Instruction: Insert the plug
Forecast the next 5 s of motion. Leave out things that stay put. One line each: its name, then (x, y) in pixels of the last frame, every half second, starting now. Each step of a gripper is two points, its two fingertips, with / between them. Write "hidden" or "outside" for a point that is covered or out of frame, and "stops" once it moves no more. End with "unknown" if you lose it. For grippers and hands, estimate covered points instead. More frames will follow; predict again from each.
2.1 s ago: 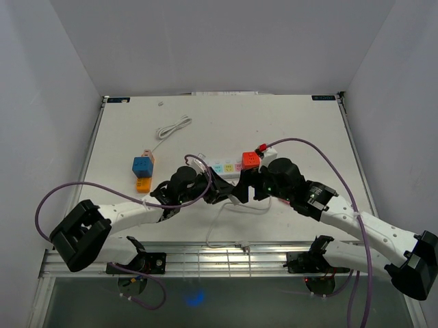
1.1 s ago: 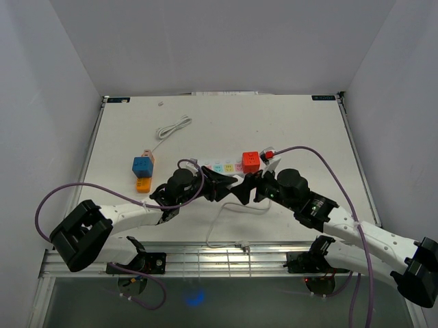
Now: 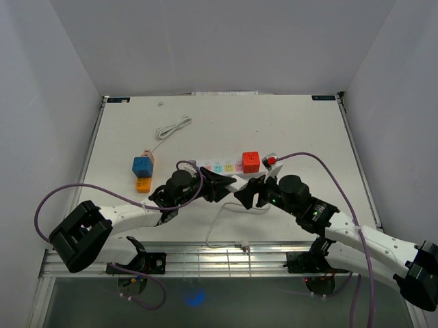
white power strip: (227, 170) (227, 170) (227, 170) (227, 170) (227, 170) (227, 170) (229, 172) (233, 176) (237, 179) (237, 175) (237, 175)
red cube adapter: (250, 162) (250, 162) (250, 162) (250, 162) (250, 162) (250, 162) (251, 167) (251, 176) (251, 184) stops
white charger plug: (237, 184) (235, 184) (233, 181) (224, 170) (216, 161) hidden hidden hidden hidden hidden (235, 165)
robot's left gripper: (235, 187)/(236, 180) (234, 189)/(235, 181) (232, 193)/(235, 176) (200, 175)/(205, 158) (182, 174)/(192, 158) (181, 176)/(193, 161) (190, 178)/(202, 163) (193, 175)/(206, 161) (201, 165)/(214, 152) (204, 151)/(219, 140) (198, 152)/(213, 140)
robot's right gripper: (234, 193)/(248, 186) (234, 192)/(246, 186) (233, 190)/(244, 184) (225, 174)/(239, 171) (211, 165)/(225, 161) (224, 169)/(237, 162) (246, 141)/(259, 133) (249, 154)/(261, 147) (238, 178)/(249, 169) (230, 173)/(240, 164) (229, 173)/(239, 164)

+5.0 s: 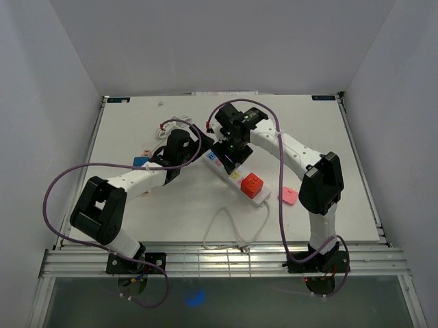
robot's left gripper: (198, 152)/(213, 140) (196, 156)/(212, 145) (196, 155)/(211, 144) (196, 155)/(211, 144) (196, 155)/(212, 144) (194, 160)/(209, 148) (190, 173)/(203, 159) (190, 176)/(203, 162) (187, 173)/(201, 160) (183, 169)/(198, 157) (184, 174)/(200, 166)
robot's right gripper: (229, 173)/(239, 164) (233, 177)/(243, 168) (233, 176)/(244, 167) (234, 176)/(245, 167) (233, 175)/(244, 166) (233, 176)/(244, 167) (233, 176)/(244, 168) (231, 175)/(242, 167) (229, 175)/(243, 164) (231, 165)/(249, 154) (250, 194)/(270, 185)

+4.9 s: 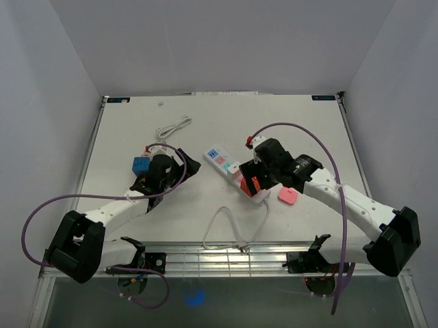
red cube adapter: (251, 185) (253, 181) (256, 176) (257, 170) (256, 163) stops
pink square plug: (288, 195) (288, 195) (288, 195) (288, 195) (289, 195) (289, 195) (289, 195) (289, 195) (282, 192) (272, 188) (267, 187)
robot's left gripper: (183, 173)/(199, 164) (186, 177)/(201, 173) (187, 173)/(203, 170) (187, 171)/(202, 169) (188, 171)/(203, 169) (189, 172)/(204, 170) (190, 172)/(205, 170) (190, 172)/(205, 171) (192, 174)/(207, 173) (196, 176)/(210, 175) (204, 168)/(216, 163)
robot's right gripper: (248, 188)/(268, 177) (256, 207)/(265, 205) (250, 205)/(255, 204) (257, 180)/(263, 180) (263, 169)/(278, 169) (279, 187)/(301, 195) (280, 194)/(302, 203) (280, 193)/(297, 201) (273, 192)/(289, 196) (264, 190)/(280, 190) (260, 191)/(274, 186)

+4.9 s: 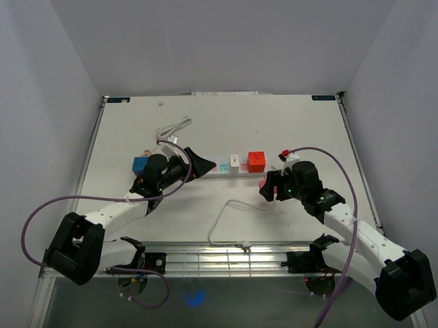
pink square plug: (267, 187) (264, 189) (257, 193) (247, 192) (243, 192) (240, 192) (235, 187) (230, 181) (230, 177) (228, 174) (225, 175)
robot's left gripper: (203, 169)/(215, 164) (207, 174)/(218, 166) (214, 173)/(224, 165) (230, 184)/(242, 177) (234, 187)/(246, 181) (242, 186)/(244, 185) (238, 182)/(240, 181) (229, 175)/(231, 175) (229, 170)/(230, 170) (228, 167)/(228, 168) (226, 168)/(226, 168)
robot's right gripper: (260, 190)/(275, 187) (258, 194)/(271, 189) (251, 201)/(264, 193) (242, 198)/(254, 188) (238, 197)/(249, 187) (236, 198)/(247, 188) (235, 195)/(249, 182) (234, 190)/(249, 181) (229, 181)/(237, 176) (228, 178)/(232, 176) (224, 177)/(227, 174)

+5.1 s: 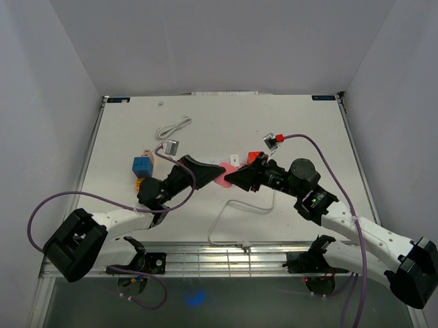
white power strip: (233, 168) (233, 168) (233, 168) (233, 168) (233, 168) (235, 169) (244, 175) (256, 184) (259, 187) stops
red cube adapter: (256, 162) (256, 162) (256, 162) (256, 162) (256, 162) (259, 164) (269, 171) (283, 183) (286, 186) stops
white charger plug: (235, 163) (235, 163) (235, 163) (235, 163) (235, 163) (237, 165) (247, 172) (260, 183) (264, 186) stops
pink square plug: (225, 175) (224, 172) (223, 164) (222, 153) (219, 149) (226, 154) (231, 157) (235, 163) (239, 169) (242, 172) (244, 176)
robot's left gripper: (226, 168)/(225, 168) (222, 166)/(224, 169) (190, 152)/(202, 144) (177, 166)/(190, 151) (184, 165)/(196, 150) (194, 162)/(202, 154) (207, 162)/(209, 160) (221, 172)/(227, 168) (204, 172)/(216, 163) (197, 177)/(210, 168) (192, 181)/(205, 171)
robot's right gripper: (224, 176)/(227, 174) (224, 176)/(225, 175) (221, 162)/(223, 160) (223, 156)/(226, 154) (217, 154)/(219, 150) (226, 159)/(227, 155) (230, 159)/(230, 155) (234, 165)/(235, 161) (239, 172)/(239, 169) (241, 174)/(242, 171) (243, 179)/(243, 175)

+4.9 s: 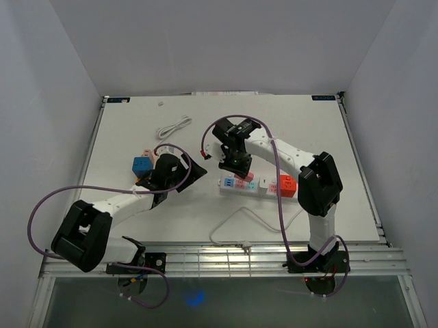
robot's left gripper: (192, 180)/(206, 171) (191, 181)/(204, 171) (190, 181)/(203, 171) (189, 181)/(202, 171) (188, 181)/(201, 171) (183, 187)/(197, 177) (181, 196)/(194, 186) stops
robot's right gripper: (243, 178)/(244, 174) (242, 180)/(243, 176) (243, 178)/(244, 175) (243, 178)/(244, 175) (241, 180)/(242, 177) (241, 180)/(242, 177) (240, 180)/(241, 176) (240, 180)/(240, 177) (239, 183)/(240, 179) (237, 187)/(239, 176) (232, 182)/(235, 165)

